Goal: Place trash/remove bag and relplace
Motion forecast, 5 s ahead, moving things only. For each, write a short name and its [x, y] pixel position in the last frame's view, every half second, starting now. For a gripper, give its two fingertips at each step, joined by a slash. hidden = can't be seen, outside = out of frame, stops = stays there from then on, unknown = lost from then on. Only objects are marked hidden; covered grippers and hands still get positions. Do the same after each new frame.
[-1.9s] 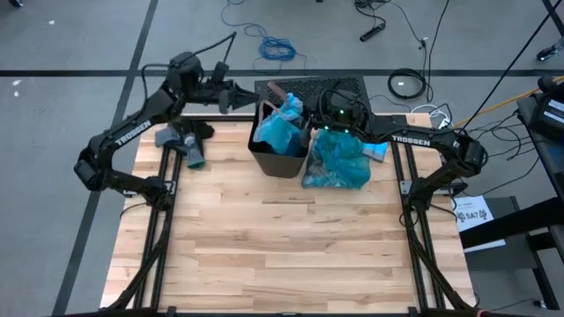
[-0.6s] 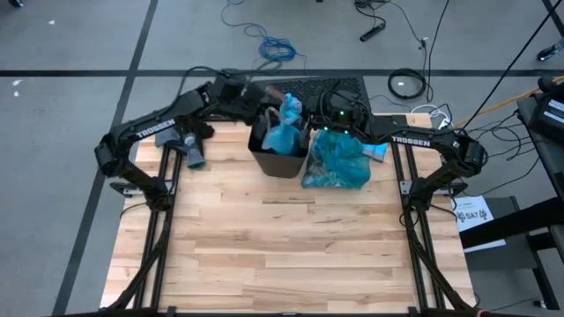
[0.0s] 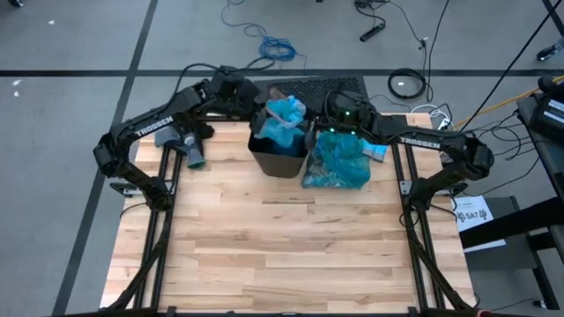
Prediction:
robot's left gripper: [271, 115]/[271, 115] [260, 108]/[260, 108] [272, 126]/[272, 126] [272, 124]/[272, 124] [269, 130]/[269, 130] [234, 111]/[234, 111] [232, 114]/[232, 114] [249, 125]/[249, 125] [276, 136]/[276, 136] [259, 122]/[259, 122] [245, 107]/[245, 107]
robot's right gripper: [288, 118]/[291, 111] [307, 120]/[307, 120] [296, 100]/[296, 100] [278, 116]/[278, 116] [286, 117]/[286, 117] [316, 121]/[316, 121] [312, 117]/[312, 117] [307, 119]/[307, 119] [303, 119]/[303, 119] [313, 103]/[313, 103] [315, 102]/[315, 102]

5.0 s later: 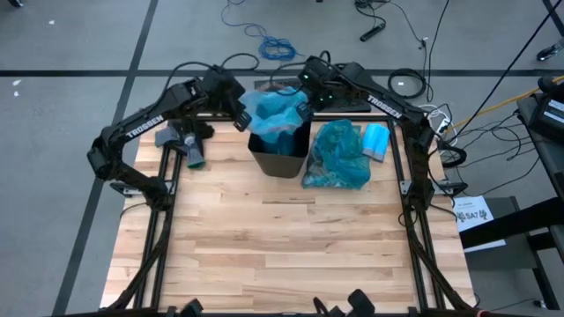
light blue bin liner: [276, 115] [273, 114] [276, 115] [278, 116] [280, 119] [280, 124] [281, 124] [281, 123] [281, 122] [280, 124] [277, 128]
robot's left gripper: [245, 107]/[245, 107] [242, 105]/[242, 105] [252, 104]/[252, 104] [235, 107]/[235, 107] [237, 110]/[237, 110] [237, 122]/[237, 122] [235, 131]/[235, 131] [237, 126]/[237, 126] [246, 109]/[246, 109] [258, 115]/[258, 115] [249, 137]/[249, 137]
robot's right gripper: [315, 102]/[315, 102] [310, 94]/[310, 94] [291, 104]/[291, 104] [319, 104]/[319, 104] [321, 112]/[321, 112] [326, 128]/[326, 128] [326, 130]/[326, 130] [316, 116]/[316, 116] [310, 100]/[310, 100] [298, 117]/[298, 117] [299, 145]/[299, 145]

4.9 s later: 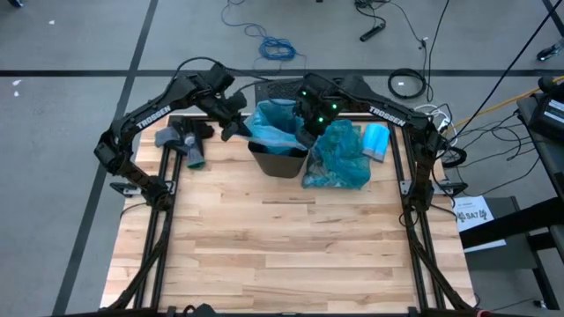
light blue bin liner: [278, 128] [277, 129] [278, 131] [278, 131] [278, 131] [279, 131] [281, 132] [283, 132] [284, 132] [288, 130] [290, 129]
robot's left gripper: [250, 135]/[250, 135] [250, 144]/[250, 144] [248, 150]/[248, 150] [251, 143]/[251, 143] [251, 145]/[251, 145] [237, 146]/[237, 146] [237, 145]/[237, 145] [246, 149]/[245, 153] [250, 152]/[248, 162] [254, 139]/[252, 150] [260, 139]/[260, 142]
robot's right gripper: [300, 142]/[300, 142] [296, 155]/[296, 155] [305, 166]/[305, 166] [303, 164]/[303, 164] [297, 166]/[297, 166] [297, 170]/[297, 170] [286, 177]/[286, 177] [285, 177]/[285, 177] stops

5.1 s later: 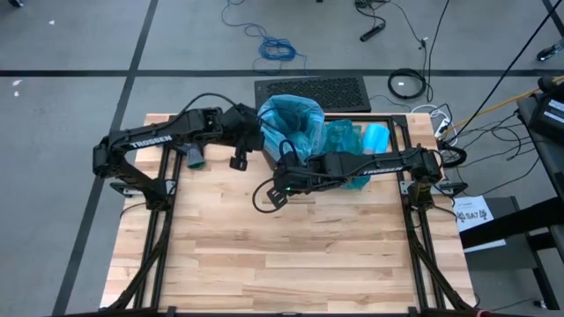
light blue bin liner: [291, 129] [290, 129] [289, 130] [289, 131] [288, 129] [286, 126] [285, 123] [278, 125] [272, 132] [270, 137] [268, 141]
dark gray trash bin: [290, 137] [289, 137] [289, 137] [288, 137] [287, 136] [286, 133] [285, 130] [279, 131] [273, 139] [270, 144] [269, 145]
robot's left gripper: [260, 141]/[259, 142] [250, 148]/[250, 148] [249, 146]/[249, 146] [249, 143]/[249, 144] [260, 133]/[259, 144] [266, 141]/[263, 151] [262, 143]/[262, 144] [257, 148]/[257, 150] [252, 156]/[252, 157] [248, 163]/[248, 164] [242, 174]/[242, 174]
robot's right gripper: [283, 181]/[283, 181] [283, 181]/[283, 181] [283, 178]/[283, 178] [325, 179]/[325, 179] [350, 193]/[350, 193] [351, 195]/[351, 195] [350, 195]/[350, 195] [349, 196]/[349, 196] [343, 195]/[343, 195] [322, 188]/[322, 188] [317, 182]/[317, 182]

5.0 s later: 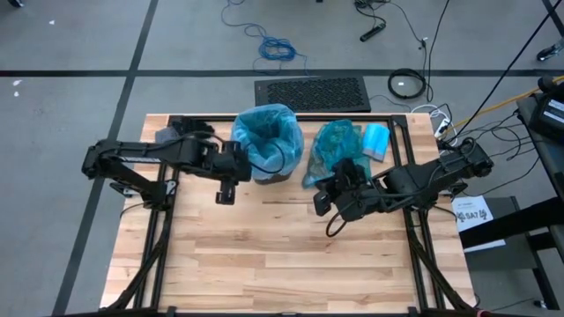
robot's left gripper: [242, 174]/[242, 174] [246, 180]/[246, 180] [249, 177]/[249, 181] [237, 176]/[236, 184] [244, 171]/[244, 179] [233, 172]/[231, 182] [228, 163]/[229, 170] [228, 176]/[227, 184] [231, 179]/[231, 187] [228, 179]/[228, 187] [227, 180]/[226, 187]
robot's right gripper: [317, 182]/[317, 182] [314, 182]/[314, 182] [314, 182]/[314, 182] [315, 182]/[315, 182] [314, 181]/[314, 181] [316, 196]/[316, 196] [302, 196]/[302, 196] [311, 188]/[311, 188] [329, 188]/[329, 188] [337, 193]/[337, 193] [351, 180]/[351, 180]

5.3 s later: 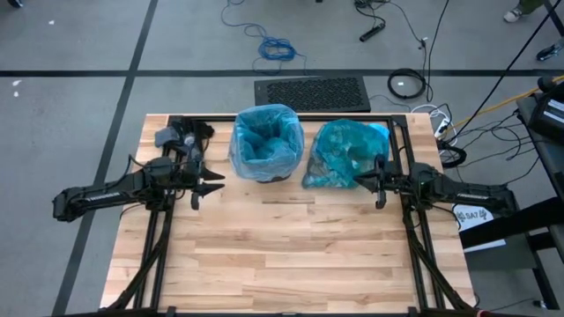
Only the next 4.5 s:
robot's left gripper: [226, 179]/[226, 186] [225, 183]/[225, 190] [228, 188]/[227, 195] [230, 194]/[228, 201] [229, 178]/[230, 185] stops

